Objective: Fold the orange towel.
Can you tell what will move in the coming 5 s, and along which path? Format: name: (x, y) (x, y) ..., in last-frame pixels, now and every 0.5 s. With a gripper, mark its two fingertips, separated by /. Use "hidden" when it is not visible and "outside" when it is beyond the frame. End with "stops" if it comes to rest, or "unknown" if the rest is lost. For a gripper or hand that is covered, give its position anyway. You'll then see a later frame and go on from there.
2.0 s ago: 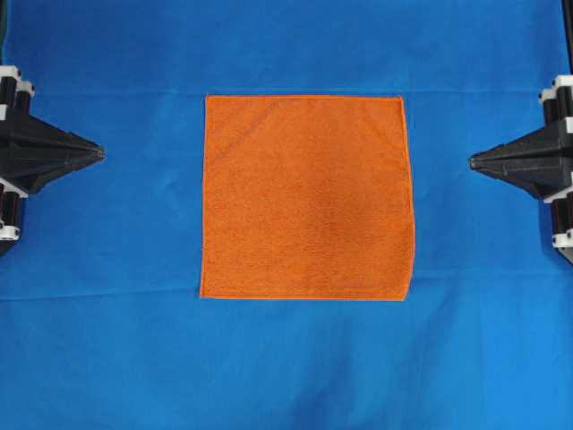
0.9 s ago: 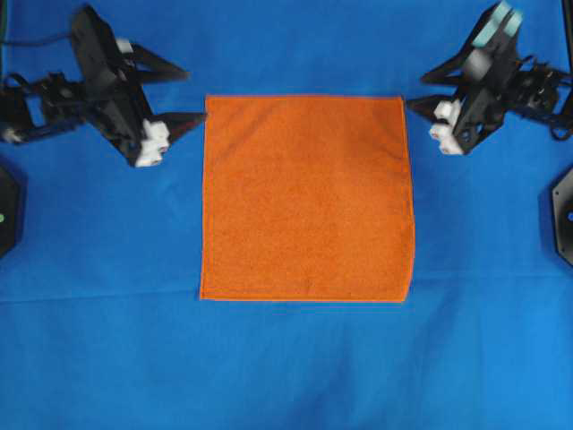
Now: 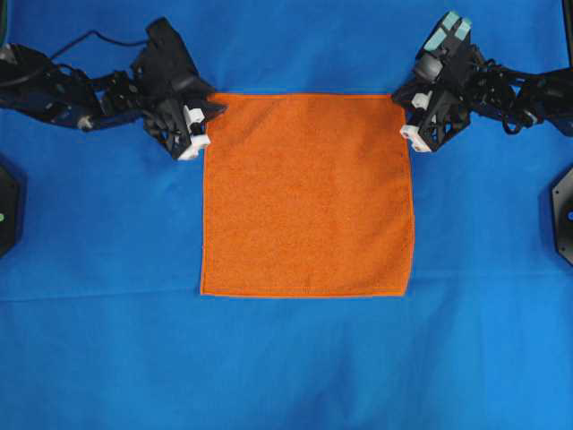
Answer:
orange towel: (307, 195) (307, 195) (307, 188) (308, 213) (307, 234) (307, 239) stops
robot's left gripper: (216, 96)/(223, 111) (221, 105)/(223, 109) (218, 96)/(219, 100) (219, 145)/(220, 149) (215, 245)/(215, 249) (217, 269)/(216, 274) (218, 250)/(214, 299) (217, 202)/(216, 246) (213, 166)/(217, 206) (208, 173)/(212, 212) (210, 204)/(210, 208)
robot's right gripper: (391, 102)/(400, 89) (391, 102)/(400, 89) (393, 90)/(402, 76) (400, 135)/(407, 119) (406, 223)/(408, 207) (401, 255)/(403, 238) (398, 279)/(403, 228) (397, 236)/(405, 186) (402, 200)/(417, 155) (397, 210)/(412, 166) (398, 209)/(402, 193)

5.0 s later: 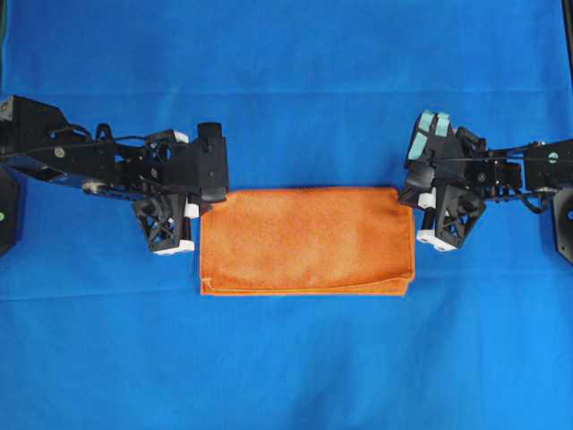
orange towel: (306, 241) (306, 239) (318, 198) (326, 191) (337, 165) (323, 152) (346, 155) (371, 163) (349, 169) (329, 170) (317, 168)
robot's left gripper: (210, 204)/(210, 208) (209, 198)/(209, 203) (211, 182)/(211, 187) (228, 196)/(228, 201) (294, 239)/(293, 244) (335, 259)/(333, 265) (372, 265)/(371, 271) (414, 273)/(412, 279) (317, 272)/(316, 278) (290, 273)/(290, 278) (283, 247)/(278, 300)
robot's right gripper: (398, 209)/(402, 193) (400, 200)/(404, 183) (423, 187)/(426, 168) (419, 167)/(423, 148) (376, 77)/(383, 58) (302, 35)/(309, 16) (317, 37)/(324, 18) (365, 43)/(373, 24) (312, 56)/(318, 38) (299, 60)/(304, 42) (296, 76)/(311, 26)

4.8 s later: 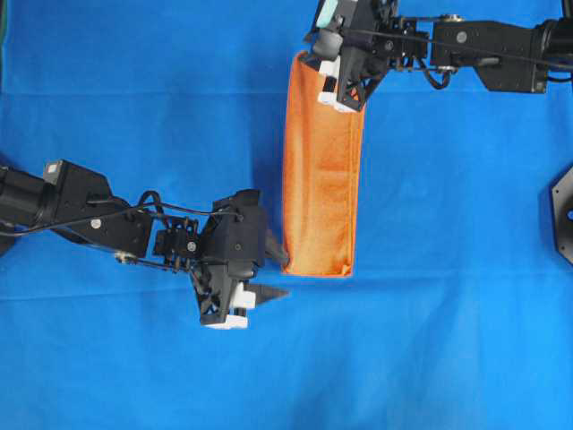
orange towel: (321, 167) (309, 171) (304, 173) (304, 173) (304, 173) (304, 173) (304, 173) (304, 173) (305, 172) (305, 172) (305, 189)
robot's left gripper: (291, 263)/(288, 292) (265, 240)/(260, 287) (223, 156)/(224, 205) (182, 130)/(185, 180) (190, 131)/(193, 180) (237, 68)/(251, 112) (260, 56)/(277, 91) (260, 68)/(270, 86) (263, 87)/(265, 91) (261, 75)/(262, 79) (258, 121)/(259, 125)
robot's right gripper: (296, 69)/(307, 30) (302, 74)/(317, 22) (364, 107)/(380, 52) (412, 166)/(419, 111) (406, 166)/(413, 112) (375, 100)/(395, 55) (347, 102)/(367, 65) (350, 103)/(363, 80) (349, 100)/(356, 87) (355, 88)/(362, 75) (358, 126)/(364, 111)

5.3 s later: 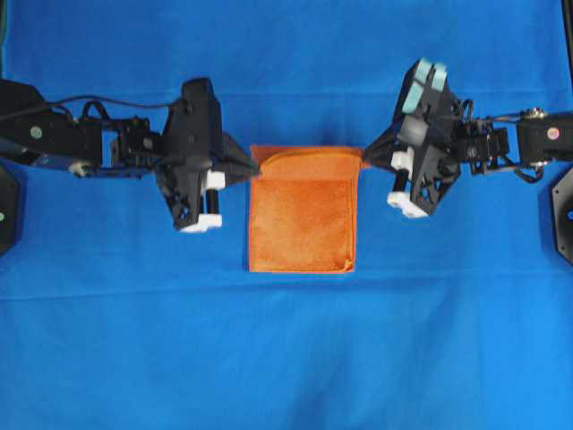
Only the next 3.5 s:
orange towel: (304, 209) (304, 215) stops
robot's left gripper: (260, 168)/(260, 173) (260, 233)/(260, 238) (262, 249)/(262, 253) (252, 228)/(247, 269) (217, 200)/(210, 246) (128, 171)/(121, 220) (90, 167)/(83, 214) (90, 166)/(84, 213)
robot's right gripper: (360, 166)/(365, 149) (359, 219)/(363, 203) (348, 238)/(351, 222) (346, 259)/(353, 211) (376, 216)/(385, 159) (451, 198)/(458, 138) (474, 207)/(476, 150) (472, 205)/(475, 149)

